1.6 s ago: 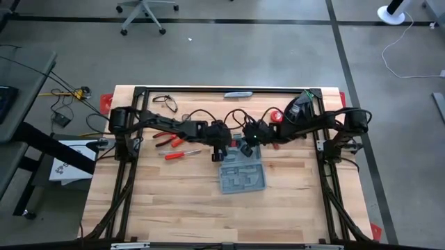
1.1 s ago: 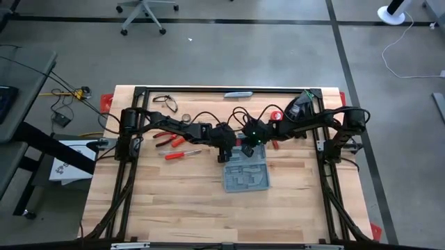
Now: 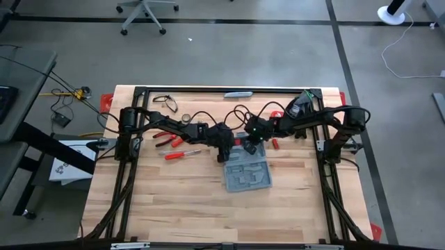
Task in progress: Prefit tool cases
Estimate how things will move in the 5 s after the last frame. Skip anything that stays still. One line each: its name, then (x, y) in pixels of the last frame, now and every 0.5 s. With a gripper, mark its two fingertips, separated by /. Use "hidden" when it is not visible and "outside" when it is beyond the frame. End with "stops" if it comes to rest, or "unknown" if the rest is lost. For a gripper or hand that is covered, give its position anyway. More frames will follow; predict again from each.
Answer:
grey-blue plastic tool case: (246, 161) (247, 160) (249, 159) (249, 159) (249, 159) (249, 159) (250, 159) (254, 158) (255, 160) (254, 161) (252, 161)
robot's left gripper: (232, 146)/(232, 146) (233, 143)/(233, 143) (235, 144)/(235, 144) (235, 144)/(235, 144) (235, 145)/(235, 145) (236, 145)/(236, 145) (237, 144)/(237, 144) (238, 144)/(238, 144) (239, 144)/(239, 144) (240, 143)/(240, 143) (239, 138)/(239, 138)
robot's right gripper: (246, 141)/(246, 141) (235, 149)/(235, 149) (242, 142)/(242, 142) (252, 136)/(252, 136) (246, 143)/(247, 141) (245, 141)/(249, 136) (246, 142)/(252, 136) (242, 143)/(247, 138) (243, 145)/(247, 140) (246, 144)/(248, 142) (237, 148)/(237, 148)

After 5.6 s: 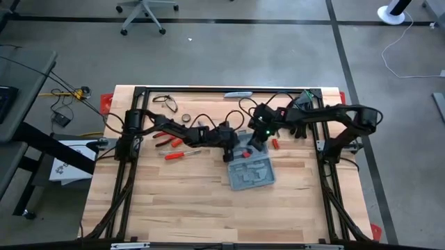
grey-blue plastic tool case: (249, 160) (250, 164) (249, 167) (241, 160) (237, 153) (239, 154) stops
hex key set in red holder: (247, 153) (248, 157) (246, 159) (242, 153) (240, 145) (241, 146) (252, 148) (252, 148) (252, 147) hidden hidden
robot's left gripper: (240, 143)/(240, 143) (244, 153)/(244, 153) (241, 157)/(241, 157) (244, 149)/(244, 149) (240, 137)/(240, 137) (233, 143)/(233, 143) (237, 145)/(237, 145) (246, 151)/(246, 151) (250, 148)/(250, 148) (249, 141)/(249, 141) (245, 124)/(245, 124)
robot's right gripper: (248, 145)/(248, 145) (256, 154)/(256, 154) (255, 156)/(255, 156) (252, 157)/(252, 157) (249, 147)/(249, 147) (247, 147)/(247, 147) (252, 151)/(252, 151) (251, 151)/(251, 151) (247, 149)/(247, 149) (244, 144)/(244, 144) (240, 125)/(240, 125)

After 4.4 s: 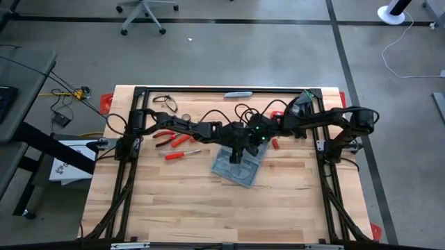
robot's left gripper: (249, 143)/(249, 143) (245, 127)/(245, 127) (244, 118)/(244, 118) (242, 117)/(242, 117) (240, 116)/(240, 116) (240, 116)/(240, 116) (224, 130)/(224, 130) (219, 140)/(219, 140) (220, 153)/(220, 153) (220, 153)/(220, 153) (220, 159)/(220, 159)
robot's right gripper: (244, 145)/(244, 145) (240, 128)/(240, 128) (240, 119)/(240, 119) (241, 117)/(241, 117) (242, 116)/(242, 116) (243, 114)/(243, 114) (251, 142)/(251, 142) (256, 153)/(256, 153) (264, 156)/(264, 156) (270, 166)/(270, 166) (269, 158)/(269, 158)

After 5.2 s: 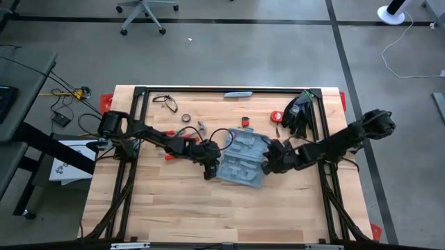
red screwdriver bit holder: (195, 140) (195, 140) hidden hidden hidden hidden (195, 140) (195, 140) (199, 140) (210, 143) (221, 146)
robot's left gripper: (220, 164)/(220, 164) (219, 166)/(219, 166) (204, 135)/(205, 135) (197, 130)/(200, 136) (198, 132)/(200, 139) (192, 134)/(195, 141) (191, 137)/(193, 143) (191, 139)/(192, 141) (193, 138)/(194, 141) (204, 139)/(205, 143) (222, 144)/(222, 148)
robot's right gripper: (263, 154)/(263, 154) (257, 150)/(257, 150) (257, 149)/(257, 149) (260, 150)/(260, 150) (261, 153)/(261, 153) (261, 153)/(261, 153) (261, 153)/(261, 153) (261, 153)/(261, 153) (261, 154)/(261, 154) (264, 154)/(264, 154) (272, 158)/(272, 158)

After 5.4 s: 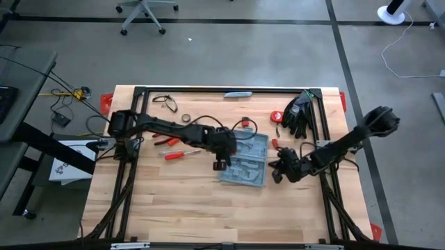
grey-blue plastic tool case: (244, 157) (234, 155) (233, 154) (233, 154) (229, 153) stops
red screwdriver bit holder: (232, 153) (228, 160) (229, 161) (229, 164) hidden hidden hidden hidden hidden hidden hidden
robot's left gripper: (231, 150)/(231, 154) (227, 156)/(227, 160) (228, 160)/(228, 164) (229, 160)/(230, 164) (224, 165)/(224, 168) (222, 164)/(222, 168) (223, 162)/(222, 166) (221, 164)/(221, 168) (223, 166)/(223, 169) stops
robot's right gripper: (268, 164)/(268, 164) (254, 156)/(254, 156) (252, 151)/(252, 151) (257, 164)/(257, 164) (249, 164)/(249, 164) stops

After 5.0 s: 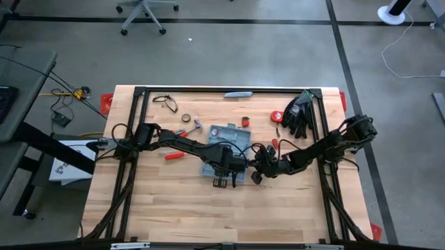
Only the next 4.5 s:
robot's left gripper: (224, 167)/(224, 170) (225, 167)/(224, 172) (225, 166)/(224, 172) (221, 160)/(221, 166) (216, 152)/(217, 157) (215, 156)/(216, 162) (217, 156)/(218, 161) (219, 158)/(220, 164) (224, 168)/(224, 173) (221, 168)/(221, 173)
robot's right gripper: (248, 162)/(248, 162) (248, 162)/(248, 162) (248, 164)/(248, 164) (247, 165)/(247, 165) (234, 168)/(234, 168) (230, 168)/(230, 168) stops

